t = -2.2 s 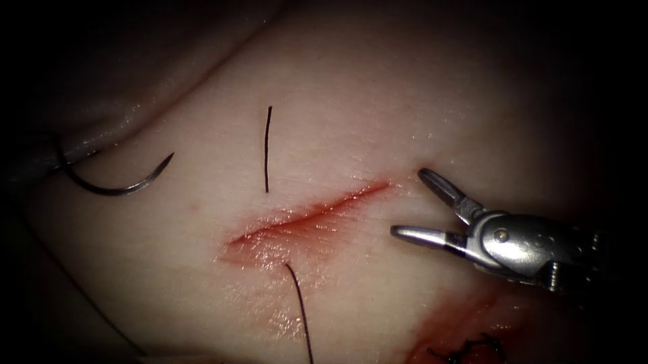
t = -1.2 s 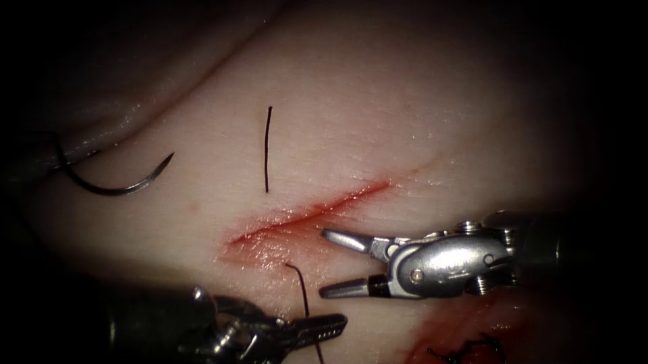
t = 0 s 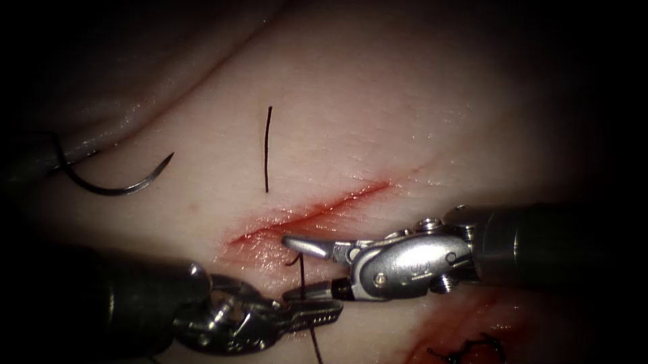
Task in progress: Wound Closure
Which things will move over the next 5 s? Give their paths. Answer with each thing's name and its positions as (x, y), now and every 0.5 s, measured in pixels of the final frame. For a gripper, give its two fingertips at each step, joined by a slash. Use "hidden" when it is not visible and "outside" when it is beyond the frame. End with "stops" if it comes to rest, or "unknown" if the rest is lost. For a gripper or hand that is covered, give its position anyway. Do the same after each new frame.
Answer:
black suture thread: (303, 293) (305, 289) (325, 275) (325, 269) (324, 263) (324, 258) (315, 258) (288, 254) (269, 247) (272, 245) (280, 245)
left gripper: (342, 306)/(338, 317) (343, 293)/(330, 326) (371, 292)/(350, 350) (373, 294)/(356, 346) (376, 296)/(362, 341) (380, 305)/(370, 338) (360, 330)/(357, 342) (320, 318)/(318, 331) (319, 292)/(317, 304) (330, 287)/(328, 300) (332, 284)/(330, 297)
right gripper: (283, 241)/(282, 296) (280, 256)/(279, 266) (292, 217)/(292, 229) (291, 203)/(290, 213) (289, 188)/(288, 198) (289, 177)/(287, 186) (291, 178)/(290, 186) (298, 171)/(292, 199) (303, 166)/(293, 225) (295, 174)/(291, 237) (287, 166)/(287, 232)

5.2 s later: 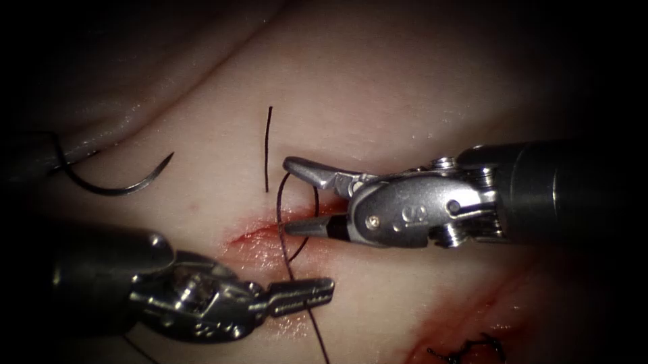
black suture thread: (282, 245) (277, 247) (293, 247) (303, 243) (310, 241) (318, 238) (314, 238) (273, 237) (230, 228) (227, 220) (227, 212)
left gripper: (333, 283)/(331, 296) (326, 287)/(324, 300) (322, 264)/(316, 314) (331, 247)/(328, 326) (346, 267)/(343, 326) (361, 286)/(358, 326) (357, 300)/(356, 321) (296, 302)/(297, 315) (234, 305)/(236, 319) (240, 325)/(242, 338) (248, 303)/(250, 317)
right gripper: (285, 163)/(286, 230) (233, 167)/(239, 232) (259, 187)/(260, 198) (271, 165)/(271, 176) (277, 156)/(277, 167) (282, 148)/(282, 158) (286, 145)/(286, 155) (298, 153)/(295, 188) (321, 164)/(311, 227) (368, 116)/(363, 138) (337, 134)/(335, 143)

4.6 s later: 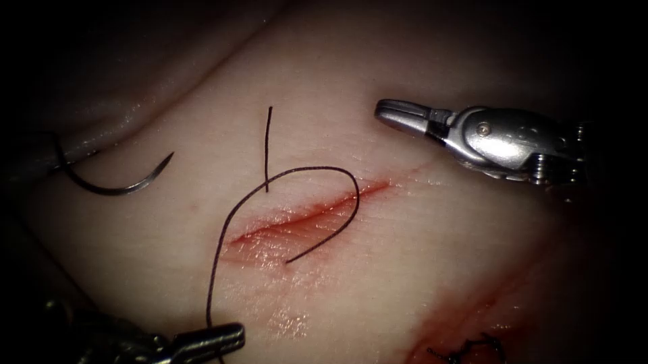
black suture thread: (227, 219) (227, 210) (228, 201) (250, 200) (264, 205) (270, 215) (274, 226) (278, 238) (275, 226) (271, 218) (269, 223)
left gripper: (243, 329)/(244, 342) (250, 297)/(251, 311) (258, 261)/(260, 275) (282, 242)/(283, 257) (295, 242)/(297, 255) (295, 239)/(296, 252) (293, 236)/(293, 250) (292, 232)/(291, 247) (288, 184)/(287, 198) (279, 144)/(278, 157) (257, 145)/(257, 157)
right gripper: (379, 104)/(376, 114) (327, 141)/(325, 151) (285, 172)/(283, 181) (279, 169)/(278, 179) (263, 175)/(262, 185) (254, 175)/(255, 200) (247, 174)/(250, 216) (241, 172)/(246, 233) (236, 201)/(243, 261) (232, 225)/(241, 285) (234, 223)/(244, 285)

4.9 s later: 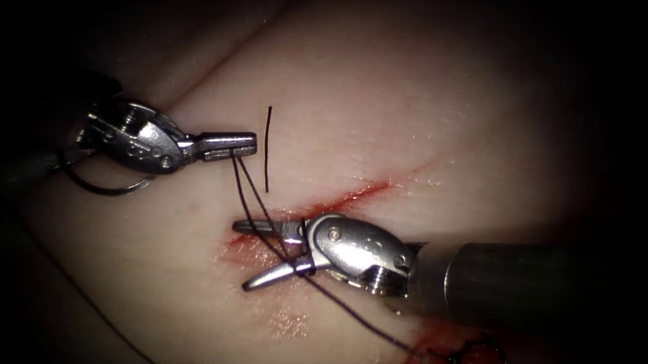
black suture thread: (268, 222) (270, 224) (272, 226) (278, 229) (291, 232) (291, 225) (288, 217) (286, 214) (282, 216) (278, 219) (275, 223)
left gripper: (256, 139)/(256, 151) (259, 171)/(259, 183) (262, 204)/(262, 214) (274, 226)/(274, 237) (298, 234)/(297, 245) (299, 219)/(298, 231) (294, 201)/(294, 213) (293, 192)/(293, 203) (287, 200)/(287, 212) (280, 206)/(280, 218) (271, 206)/(271, 217)
right gripper: (233, 225)/(243, 287) (236, 212)/(247, 274) (239, 199)/(252, 261) (248, 181)/(254, 241) (266, 156)/(255, 210) (268, 141)/(252, 192) (266, 130)/(247, 179) (263, 126)/(244, 173) (265, 130)/(255, 153) (266, 139)/(263, 147) (267, 155)/(263, 163)

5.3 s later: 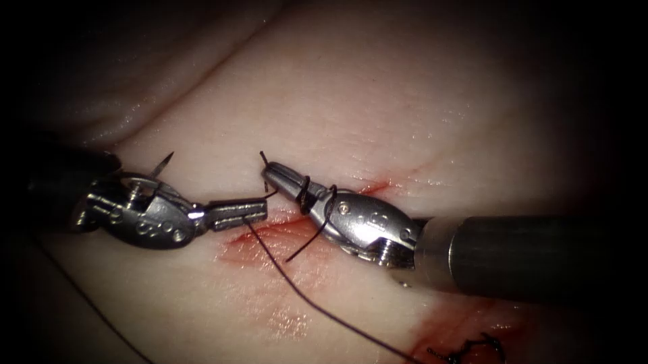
black suture thread: (275, 227) (268, 212) (270, 196) (271, 176) (269, 164) (265, 164) (265, 170) (263, 177) (259, 184) (254, 191) (250, 197)
left gripper: (266, 203)/(266, 215) (225, 153)/(227, 166) (203, 110)/(205, 124) (192, 55)/(194, 68) (177, 9)/(179, 17) outside outside outside outside outside outside
right gripper: (268, 165)/(263, 173) (257, 190)/(252, 198) (248, 207)/(243, 215) (259, 220)/(254, 229) (266, 219)/(261, 227) (275, 221)/(270, 230) (280, 227)/(275, 236) (286, 243)/(280, 252) (283, 251)/(279, 261) (280, 260)/(278, 270) (279, 269)/(279, 279)

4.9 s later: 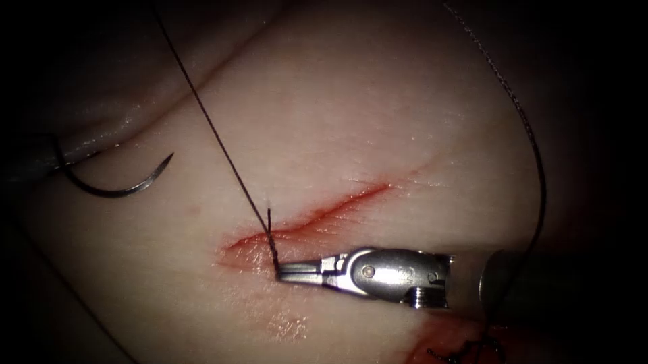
right gripper: (277, 267)/(277, 277) (288, 275)/(288, 285) (288, 286)/(289, 295) (298, 262)/(299, 320) (305, 257)/(294, 311) (290, 278)/(280, 316) (284, 273)/(276, 302) (277, 268)/(272, 287) (271, 263)/(268, 272) (296, 248)/(266, 275) (298, 243)/(274, 263)

